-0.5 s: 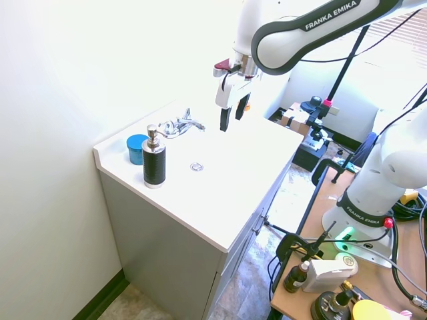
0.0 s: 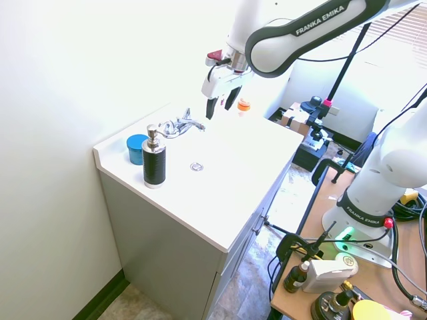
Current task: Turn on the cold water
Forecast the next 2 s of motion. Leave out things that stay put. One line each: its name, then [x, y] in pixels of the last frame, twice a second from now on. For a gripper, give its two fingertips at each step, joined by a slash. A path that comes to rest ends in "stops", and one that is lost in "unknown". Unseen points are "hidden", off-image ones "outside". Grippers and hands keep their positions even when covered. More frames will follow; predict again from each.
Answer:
robot gripper: [209, 119]/[227, 109] [197, 108]/[215, 100] [187, 100]/[206, 92] [193, 103]/[211, 95] [195, 106]/[214, 99]

